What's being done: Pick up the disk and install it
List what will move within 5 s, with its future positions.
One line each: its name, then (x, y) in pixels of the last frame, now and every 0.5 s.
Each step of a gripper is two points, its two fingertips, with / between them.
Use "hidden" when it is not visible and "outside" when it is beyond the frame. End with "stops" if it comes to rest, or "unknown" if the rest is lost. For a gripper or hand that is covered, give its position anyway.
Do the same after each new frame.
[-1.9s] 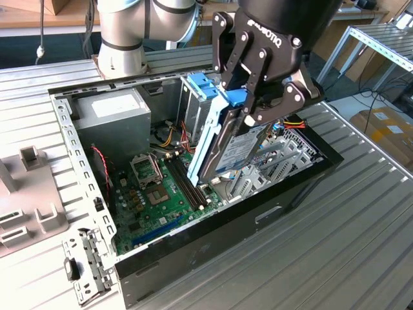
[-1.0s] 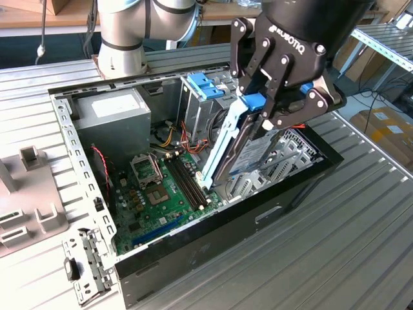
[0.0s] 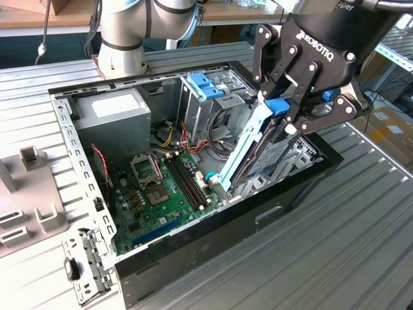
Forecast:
hard disk in blue caddy: (272, 140) (276, 139) (280, 138) (284, 136) (287, 135) (290, 134) (293, 133) (296, 132) (299, 131) (302, 130) (303, 130)
gripper: (261, 122)/(275, 138) (269, 122)/(283, 137) (274, 120)/(288, 135) (277, 119)/(290, 134) (280, 118)/(294, 133) (284, 116)/(298, 131) (287, 115)/(301, 130) (290, 114)/(304, 129) (294, 113)/(307, 128) (296, 112)/(310, 127) (298, 112)/(312, 126)

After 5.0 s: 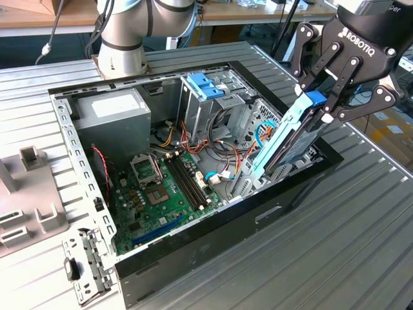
hard disk in blue caddy: (303, 130) (306, 129) (308, 128) (310, 127) (313, 126) (316, 124) (319, 122) (323, 119) (328, 118) (334, 115) (338, 114)
gripper: (298, 112)/(312, 126) (300, 111)/(314, 125) (302, 111)/(316, 125) (305, 110)/(318, 124) (307, 109)/(321, 123) (312, 107)/(326, 120) (316, 103)/(329, 116) (321, 100)/(334, 113) (326, 98)/(339, 111) (332, 96)/(345, 109) (338, 94)/(351, 106)

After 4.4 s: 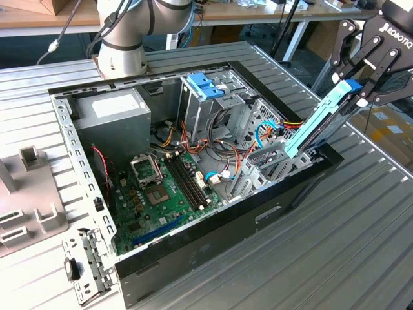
hard disk in blue caddy: (333, 116) (337, 114) (341, 112) (346, 111) (347, 110) (347, 110) (347, 110) (346, 111) stops
gripper: (331, 97)/(344, 109) (337, 94)/(350, 107) (342, 93)/(354, 105) (346, 91)/(359, 103) (347, 90)/(360, 102) (347, 90)/(360, 102) (347, 91)/(360, 102) (346, 91)/(358, 103) stops

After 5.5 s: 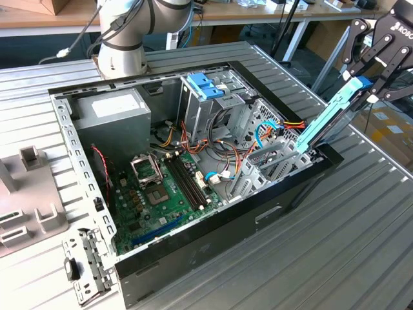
hard disk in blue caddy: (343, 112) (337, 114) (332, 116) (328, 117) (324, 118) (320, 118) (318, 119) (317, 119) stops
gripper: (343, 92)/(355, 104) (341, 93)/(354, 105) (330, 97)/(343, 110) (326, 98)/(339, 111) (321, 98)/(334, 111) (318, 99)/(331, 112) (315, 100)/(328, 113) (314, 100)/(326, 113) stops

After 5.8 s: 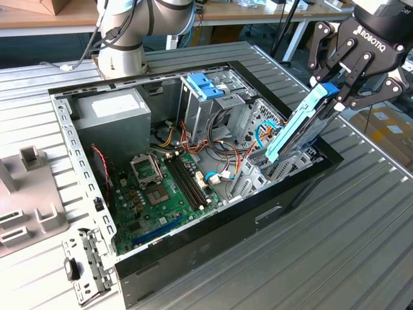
hard disk in blue caddy: (314, 119) (312, 120) (309, 121) (307, 121) (305, 122) (302, 121) (298, 122) (297, 123) (296, 124) stops
gripper: (311, 100)/(323, 113) (310, 102)/(323, 114) (310, 103)/(322, 115) (308, 104)/(321, 117) (302, 104)/(314, 117) (299, 103)/(311, 115) (296, 103)/(307, 116) (294, 106)/(305, 118) (290, 107)/(301, 120) stops

